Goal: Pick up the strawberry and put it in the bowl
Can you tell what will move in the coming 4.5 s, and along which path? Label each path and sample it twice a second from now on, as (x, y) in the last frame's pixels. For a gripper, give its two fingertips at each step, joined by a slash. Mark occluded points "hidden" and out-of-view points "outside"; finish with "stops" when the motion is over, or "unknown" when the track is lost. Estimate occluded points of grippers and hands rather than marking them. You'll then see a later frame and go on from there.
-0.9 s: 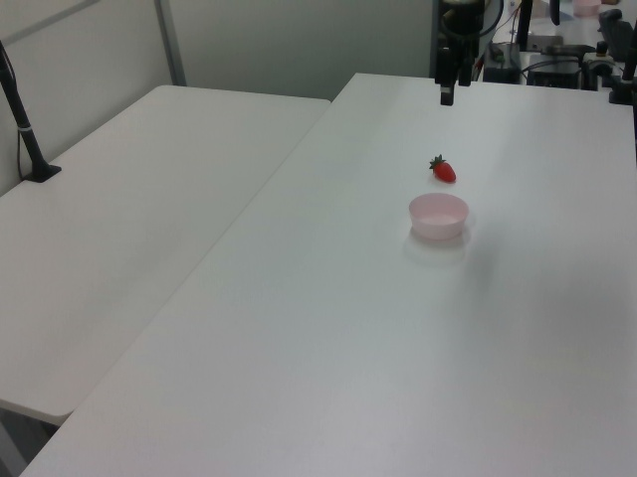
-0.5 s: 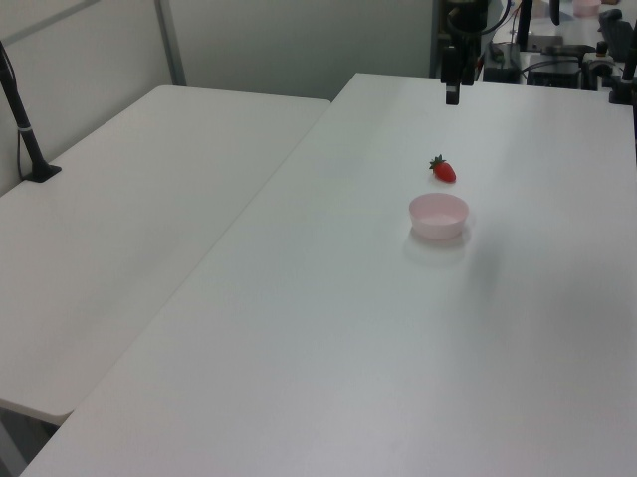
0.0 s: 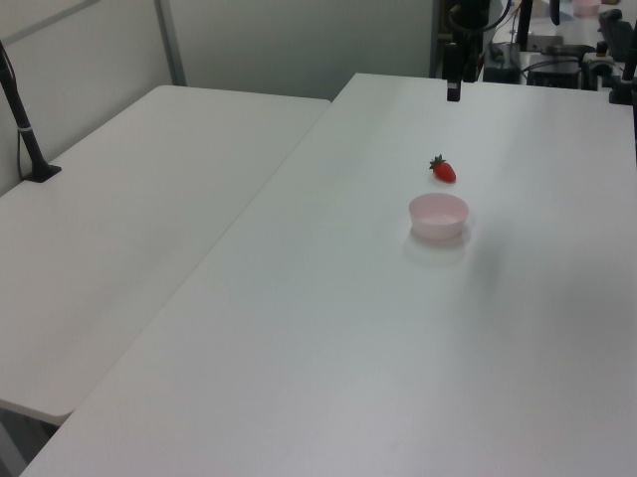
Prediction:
red strawberry: (443, 171) (443, 171) (443, 171) (443, 171) (442, 173) (441, 171) (442, 156) (443, 194) (444, 217) (443, 217)
gripper: (468, 83)/(454, 101) (474, 74)/(455, 90) (471, 116)/(451, 133) (461, 145)/(441, 161) (452, 166)/(435, 179) (447, 168)/(437, 176) (447, 154)/(440, 164) (447, 188)/(442, 200) (449, 190)/(443, 209) (446, 138)/(435, 163)

